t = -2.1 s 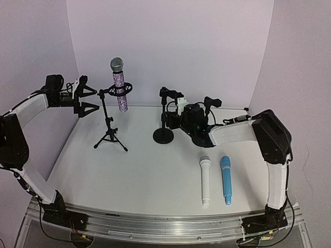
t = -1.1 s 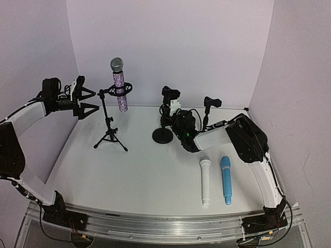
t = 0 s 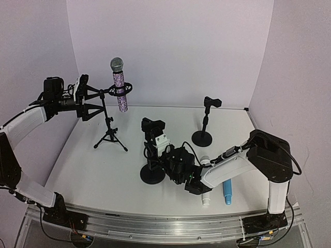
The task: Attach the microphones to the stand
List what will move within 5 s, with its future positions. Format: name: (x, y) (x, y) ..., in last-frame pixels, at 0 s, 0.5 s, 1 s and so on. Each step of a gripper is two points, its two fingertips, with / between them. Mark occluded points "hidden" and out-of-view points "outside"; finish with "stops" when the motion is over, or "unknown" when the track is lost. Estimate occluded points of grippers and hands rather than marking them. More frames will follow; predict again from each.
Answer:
white microphone: (206, 180) (206, 180) (206, 180) (206, 180) (206, 180) (205, 177) (202, 148) (201, 132) (199, 131) (184, 119) (174, 116)
robot's left gripper: (102, 93)/(104, 108) (106, 93)/(108, 111) (118, 107)/(118, 128) (126, 120)/(126, 140) (128, 120)/(128, 141) (132, 119)/(132, 140) (144, 117)/(143, 138) (150, 118)/(148, 135) (150, 124)/(149, 133) stops
robot's right gripper: (146, 143)/(148, 142) (142, 153)/(157, 145) (175, 161)/(193, 154) (203, 160)/(220, 160) (201, 171)/(212, 171) (202, 171)/(207, 171) (195, 140)/(201, 140) (195, 122)/(200, 122) (192, 121)/(197, 121) (179, 109)/(184, 108) (169, 108)/(172, 105)

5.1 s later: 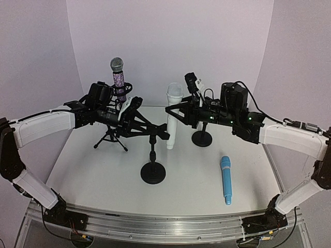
black round-base mic stand: (154, 154) (154, 154) (154, 154) (153, 154) (153, 155) (152, 156) (152, 157) (152, 157) (152, 157) (153, 156) (157, 143)
white microphone: (173, 115) (169, 118) (166, 121) (166, 124) (165, 124) (164, 125) (164, 126) (164, 126) (164, 126) (165, 125) (168, 112)
robot's left gripper: (150, 125)/(149, 133) (150, 125)/(149, 132) (150, 125)/(149, 132) (150, 125)/(149, 132) (151, 122)/(148, 138) (150, 121)/(146, 141) (139, 142)/(140, 152) (142, 148)/(144, 161) (149, 152)/(150, 162) (152, 156)/(152, 160) (159, 135)/(160, 139)
robot's right gripper: (167, 109)/(170, 105) (161, 114)/(164, 109) (160, 117)/(163, 113) (159, 119)/(162, 115) (157, 121)/(160, 116) (154, 125)/(163, 112) (168, 121)/(180, 107) (178, 122)/(192, 107) (185, 119)/(201, 103) (189, 121)/(205, 105) (192, 119)/(208, 104)

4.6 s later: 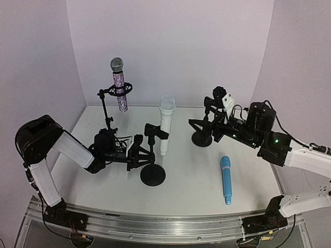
black round-base mic stand: (154, 156) (158, 138) (160, 127) stops
black round-base mic stand: (205, 122) (205, 122) (205, 122) (205, 122) (205, 122) (205, 122) (205, 122) (206, 125) (196, 139) (176, 155) (167, 163)
white microphone: (166, 125) (169, 107) (170, 97) stops
robot's left gripper: (153, 155)/(153, 159) (159, 130)/(160, 133) (158, 126)/(159, 129) (156, 124)/(160, 131) (152, 127)/(156, 138) (146, 131)/(149, 142) (144, 128)/(148, 139) (143, 126)/(147, 136) (138, 118)/(143, 130) (133, 120)/(137, 133) (133, 121)/(137, 134)
robot's right gripper: (190, 121)/(206, 105) (193, 117)/(210, 103) (195, 116)/(211, 103) (197, 120)/(214, 111) (203, 123)/(218, 120) (199, 119)/(212, 117) (201, 116)/(209, 116) (204, 116)/(207, 116) (191, 131)/(195, 130) (168, 153)/(172, 151) (158, 158)/(169, 153)

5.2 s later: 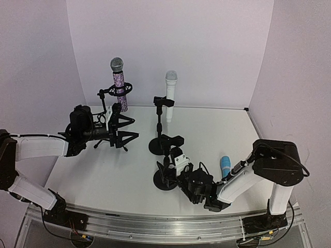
blue microphone: (227, 180) (227, 180) (227, 180) (226, 180) (225, 176) (227, 157) (220, 126) (216, 123) (199, 125) (186, 132) (182, 133)
robot's left gripper: (134, 121)/(138, 135) (139, 122)/(141, 139) (141, 124)/(143, 142) (141, 124)/(142, 143) (142, 125)/(143, 144) (156, 128)/(158, 151) (165, 132)/(167, 150) (167, 138)/(167, 147) stops
robot's right gripper: (158, 162)/(173, 155) (191, 172)/(209, 168) (224, 165)/(242, 168) (221, 170)/(233, 171) (220, 171)/(227, 172) (221, 156)/(228, 156) (214, 115)/(220, 114) (212, 114)/(218, 113) (189, 120)/(194, 117) (181, 128)/(184, 122) (176, 132)/(179, 127)

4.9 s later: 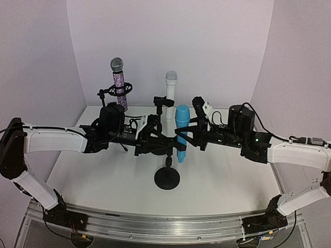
black round-base mic stand: (169, 162) (169, 163) (170, 164) (170, 164) (170, 164) (170, 164) (169, 164) (169, 164) (176, 154) (196, 135) (202, 133)
blue microphone: (182, 133) (182, 134) (183, 135) (183, 135) (183, 135) (183, 135) (182, 135) (182, 135) (188, 125) (209, 108) (216, 107)
robot's left gripper: (167, 140)/(167, 146) (166, 134)/(166, 151) (167, 133)/(167, 153) (164, 132)/(164, 154) (153, 136)/(156, 157) (151, 135)/(154, 155) (150, 131)/(153, 152) (149, 131)/(152, 150) (147, 129)/(150, 148) (146, 128)/(150, 148) (143, 125)/(147, 144)
robot's right gripper: (176, 131)/(180, 125) (175, 131)/(178, 126) (174, 133)/(180, 124) (184, 135)/(196, 122) (195, 173)/(206, 162) (171, 190)/(181, 179) (161, 174)/(173, 166) (162, 167)/(172, 162) (165, 159)/(170, 157) (190, 134)/(195, 133) (199, 126)/(203, 126)

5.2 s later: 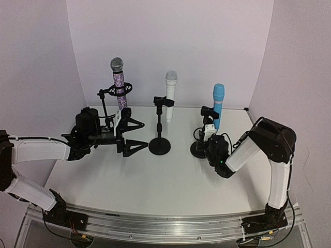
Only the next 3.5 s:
blue microphone: (218, 107) (223, 110) stops
robot's left gripper: (143, 125)/(147, 144) (142, 124)/(146, 143) (142, 124)/(146, 143) (141, 123)/(146, 142) (136, 124)/(141, 143) (108, 128)/(119, 141) (81, 129)/(96, 136) (74, 138)/(89, 143)
robot's right gripper: (201, 131)/(205, 130) (204, 131)/(209, 131) (203, 132)/(211, 131) (201, 138)/(212, 136) (191, 154)/(208, 149) (198, 166)/(216, 160) (223, 158)/(242, 158) (242, 147)/(259, 149)

